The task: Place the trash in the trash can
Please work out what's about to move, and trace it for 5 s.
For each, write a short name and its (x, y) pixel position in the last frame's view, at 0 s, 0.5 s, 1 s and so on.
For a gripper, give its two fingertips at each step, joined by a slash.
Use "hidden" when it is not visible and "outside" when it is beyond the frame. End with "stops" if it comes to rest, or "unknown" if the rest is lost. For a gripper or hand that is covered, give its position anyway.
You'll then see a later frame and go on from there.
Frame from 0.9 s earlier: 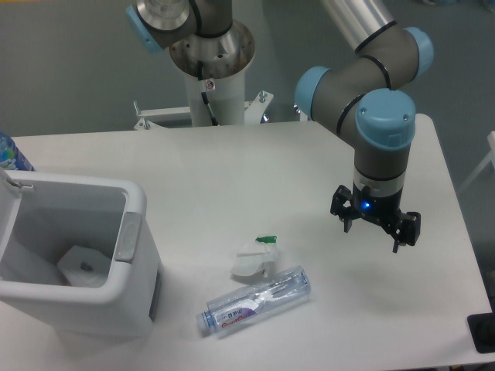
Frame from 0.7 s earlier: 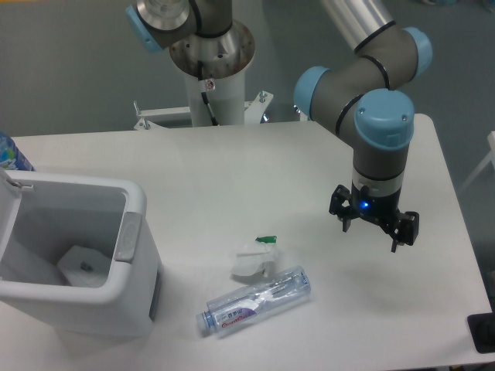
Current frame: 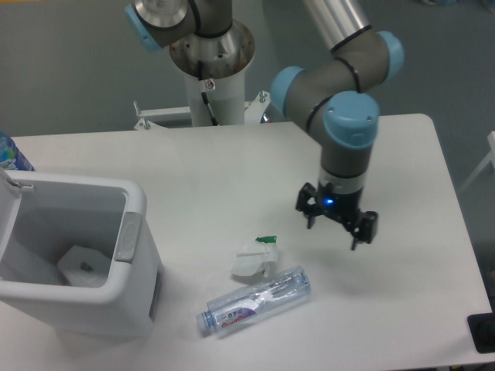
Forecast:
crumpled white wrapper with green tab: (256, 258) (256, 258) (256, 258) (254, 257) (244, 252) (235, 248) (189, 243) (132, 239) (76, 234) (89, 251) (103, 267)
gripper: (354, 245)/(313, 225) (304, 256)/(267, 235) (285, 259)/(251, 237) (278, 261)/(255, 245) (265, 257)/(265, 257) (249, 248)/(249, 248) (221, 246)/(221, 246) (151, 229)/(151, 229) (113, 230)/(62, 187) (193, 273)/(139, 237) (283, 335)/(233, 308)

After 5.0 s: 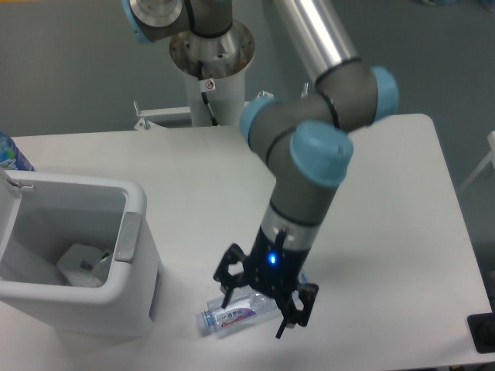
clear plastic bottle: (256, 301) (256, 301) (256, 301) (256, 301) (259, 302) (262, 304) (231, 274) (128, 238) (57, 217) (48, 243) (55, 276)
gripper: (283, 335)/(233, 308) (260, 333)/(221, 305) (247, 327)/(212, 298) (242, 326)/(213, 302) (235, 326)/(224, 317) (256, 329)/(242, 319) (236, 292)/(217, 280) (116, 241)/(96, 225) (18, 201)/outside (29, 232)/outside (118, 259)/(65, 214)

